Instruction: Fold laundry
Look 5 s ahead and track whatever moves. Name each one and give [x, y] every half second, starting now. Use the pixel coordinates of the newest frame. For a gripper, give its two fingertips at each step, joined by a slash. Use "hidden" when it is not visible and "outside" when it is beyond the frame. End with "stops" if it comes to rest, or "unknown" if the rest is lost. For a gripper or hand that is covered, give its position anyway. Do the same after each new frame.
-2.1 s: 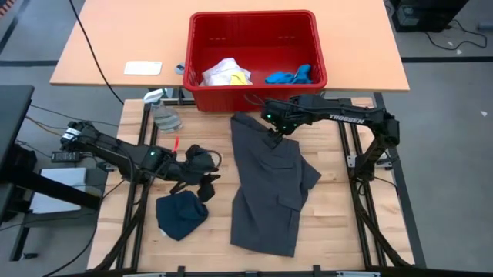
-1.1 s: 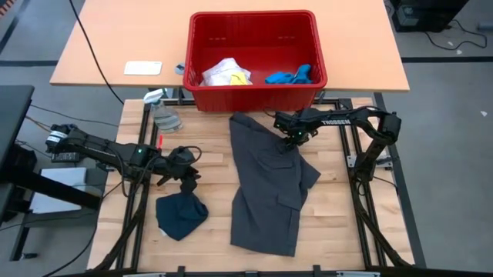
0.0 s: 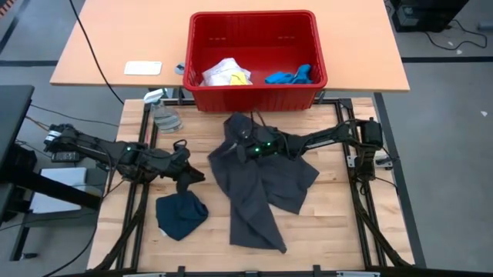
dark gray cargo shorts: [259, 178] [258, 178] [259, 178] [256, 174] [253, 170] [256, 169] [256, 169] [259, 170] [262, 170] stops
robot's left gripper: [204, 175]/[205, 179] [212, 173]/[214, 178] [209, 179]/[211, 183] [184, 187]/[187, 191] [198, 187]/[199, 191] [201, 186]/[200, 191] [197, 181]/[195, 186] [199, 180]/[198, 185] [203, 181]/[202, 181] [214, 177]/[214, 177] [214, 177]/[214, 177]
robot's right gripper: [219, 159]/[221, 159] [244, 160]/[251, 158] [276, 184]/[283, 180] [307, 164]/[315, 159] [277, 176]/[284, 172] [265, 221]/[269, 214] [253, 237]/[260, 230] [301, 204]/[308, 201] [289, 209]/[295, 204] [283, 245]/[287, 240] [282, 248]/[290, 237]

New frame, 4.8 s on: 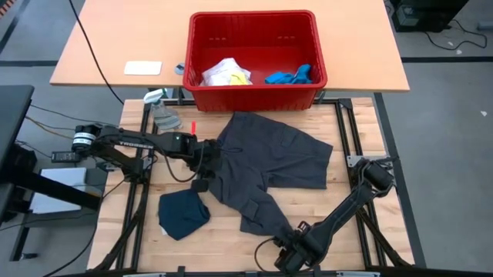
dark gray cargo shorts: [264, 170] [266, 169] [269, 167] [274, 162] [275, 153] [268, 161] [266, 181] [265, 186] stops
robot's left gripper: [215, 177]/[215, 177] [214, 176]/[214, 176] [213, 169]/[213, 169] [213, 156]/[213, 156] [217, 142]/[217, 142] [204, 176]/[204, 176] [208, 217]/[208, 217] [213, 214]/[214, 218] [227, 169]/[229, 173] [222, 157]/[225, 161] [206, 151]/[209, 154]
robot's right gripper: [284, 254]/[291, 244] [280, 246]/[287, 236] [307, 216]/[307, 216] [314, 184]/[314, 183] [317, 146]/[317, 146] [326, 191]/[326, 191] [321, 244]/[321, 244] [323, 253]/[326, 247] [305, 197]/[311, 193] [299, 167]/[306, 165] [298, 161]/[305, 160]

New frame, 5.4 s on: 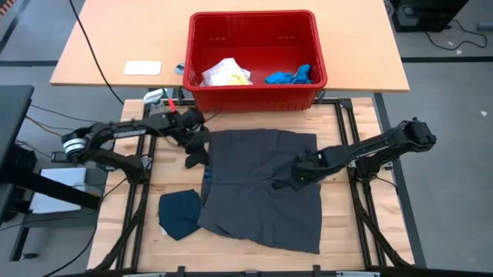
dark gray cargo shorts: [262, 189] [262, 189] [262, 189] [262, 189] [262, 189] [264, 188] [264, 177] [263, 166] [261, 161] [259, 159] [256, 159]
robot's left gripper: [210, 161]/[209, 166] [210, 209]/[204, 216] [213, 228]/[205, 240] [215, 223]/[212, 230] [214, 227]/[214, 228] [217, 229]/[217, 229] [225, 213]/[225, 213] [223, 155]/[223, 156] [215, 138]/[215, 138] [209, 133]/[213, 138] [212, 173]/[215, 178]
robot's right gripper: [300, 180]/[306, 177] [298, 218]/[300, 211] [306, 240]/[306, 232] [307, 255]/[306, 246] [303, 255]/[304, 247] [312, 248]/[312, 246] [317, 215]/[317, 215] [313, 147]/[313, 147] [299, 136]/[300, 136] [291, 131]/[298, 126] [285, 169]/[291, 164]

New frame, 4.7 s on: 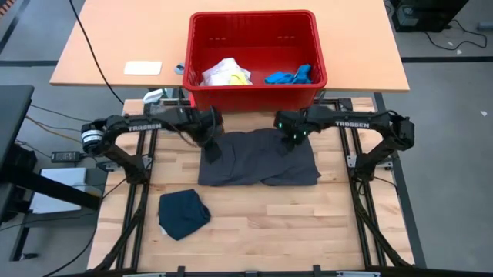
dark gray cargo shorts: [259, 158] [254, 160] [253, 161] [257, 170] [260, 179] [258, 188] [257, 197] [257, 202] [258, 207] [259, 212] [260, 213]
robot's left gripper: [215, 147]/[218, 153] [205, 179]/[208, 184] [205, 174]/[207, 180] [205, 170]/[206, 176] [213, 149]/[214, 156] [221, 146]/[223, 151] [221, 146]/[223, 151] [214, 157]/[217, 160] [214, 164]/[218, 167] [216, 164]/[221, 166] [217, 153]/[224, 157]
robot's right gripper: [285, 148]/[291, 143] [293, 174]/[299, 169] [305, 186]/[309, 182] [296, 218]/[297, 214] [294, 182]/[296, 180] [281, 219]/[282, 218] [264, 180]/[266, 180] [276, 176]/[276, 176] [274, 192]/[274, 191] [265, 175]/[267, 172] [265, 161]/[272, 156]

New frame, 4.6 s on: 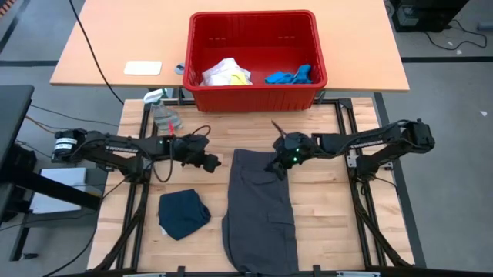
dark gray cargo shorts: [260, 213] [260, 213] [260, 213] [260, 213] [260, 213] [259, 215] [265, 185] [263, 141] [270, 152] [266, 105] [265, 165]
robot's left gripper: [216, 161]/[221, 163] [221, 152]/[228, 157] [230, 153]/[237, 157] [237, 159]/[243, 165] [238, 161]/[242, 166] [243, 165]/[244, 165] [245, 140]/[245, 141] [253, 121]/[253, 123] [254, 122]/[254, 124] [248, 105]/[249, 107] [246, 183]/[247, 184]
robot's right gripper: [264, 170]/[266, 166] [267, 159]/[275, 155] [284, 158]/[295, 155] [277, 161]/[287, 158] [267, 165]/[276, 162] [268, 169]/[269, 168] [271, 134]/[272, 133] [286, 110]/[286, 109] [286, 110]/[287, 109] [291, 100]/[292, 98] [287, 184]/[288, 183]

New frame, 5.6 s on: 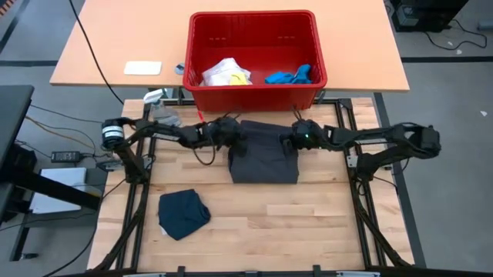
dark gray cargo shorts: [264, 152] [262, 148] [269, 145] [270, 164] stops
folded navy garment: [183, 214] [183, 214] [183, 214] [183, 214] [183, 214] [187, 213] [194, 211] [195, 211] [201, 211] [206, 211] [209, 211]
robot's left gripper: [245, 135]/[246, 136] [239, 128]/[244, 131] [243, 157]/[247, 161] [228, 180]/[232, 184] [190, 200]/[195, 205] [201, 200]/[205, 205] [199, 204]/[201, 211] [176, 200]/[180, 206] [183, 207]/[188, 211] [192, 202]/[194, 206] [203, 203]/[204, 205]
robot's right gripper: [282, 140]/[285, 139] [274, 141]/[280, 138] [283, 156]/[289, 153] [281, 166]/[285, 162] [257, 186]/[259, 181] [225, 201]/[229, 195] [219, 217]/[228, 211] [214, 209]/[222, 205] [212, 204]/[220, 200] [216, 214]/[222, 210] [218, 207]/[218, 206]

